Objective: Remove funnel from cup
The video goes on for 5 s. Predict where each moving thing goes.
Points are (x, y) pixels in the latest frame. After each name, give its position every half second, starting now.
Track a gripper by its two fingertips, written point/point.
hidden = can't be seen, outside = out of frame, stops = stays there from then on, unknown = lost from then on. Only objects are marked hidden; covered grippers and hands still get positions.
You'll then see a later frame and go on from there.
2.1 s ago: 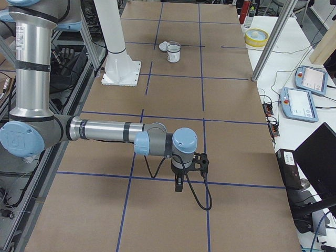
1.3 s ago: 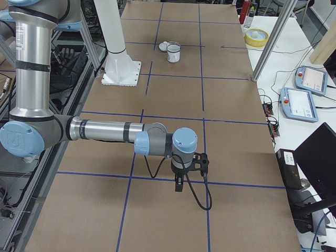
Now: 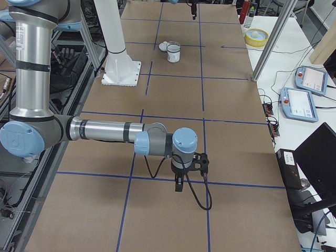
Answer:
clear glass funnel: (174, 48) (174, 48) (174, 48) (174, 48) (178, 42) (183, 37) (188, 31) (203, 37) (216, 45) (215, 47) (214, 49)
robot's left gripper: (194, 19)/(193, 22) (186, 35)/(187, 38) (176, 46)/(178, 51) (174, 50)/(175, 55) (174, 53)/(174, 53) (175, 44)/(175, 44) (189, 31)/(189, 31) (209, 38)/(210, 37) (221, 42)/(221, 42) (219, 44)/(219, 44) (217, 46)/(218, 46)

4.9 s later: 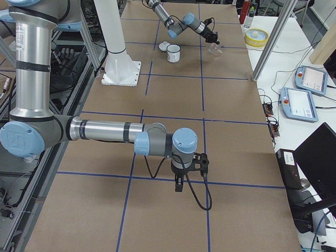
robot's left gripper: (218, 46)/(218, 45) (216, 47)/(218, 46) (214, 45)/(220, 43) (203, 38)/(208, 37) (188, 25)/(190, 26) (172, 29)/(173, 33) (165, 38)/(165, 44) (164, 41)/(164, 47) (164, 43)/(164, 47) stops

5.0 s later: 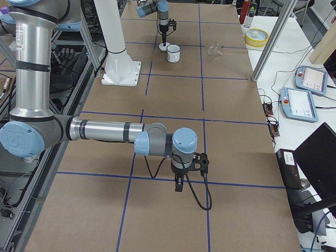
white lid with knob: (165, 47) (165, 46) (166, 43) (168, 34) (171, 38) (173, 43) (175, 46) stops
robot's left gripper: (164, 44)/(164, 48) (164, 45)/(164, 47) (165, 43)/(165, 45) (166, 32)/(166, 34) (170, 35)/(170, 37) (173, 42)/(174, 44) (174, 44)/(174, 46) stops

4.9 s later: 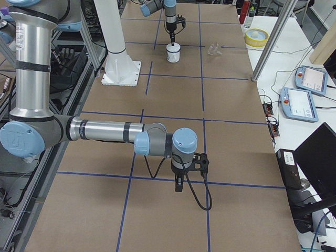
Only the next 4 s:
robot's left gripper: (172, 45)/(172, 48) (172, 45)/(172, 48) (172, 43)/(172, 48) (179, 32)/(179, 38) (194, 7)/(191, 12) outside/(186, 1) outside stops

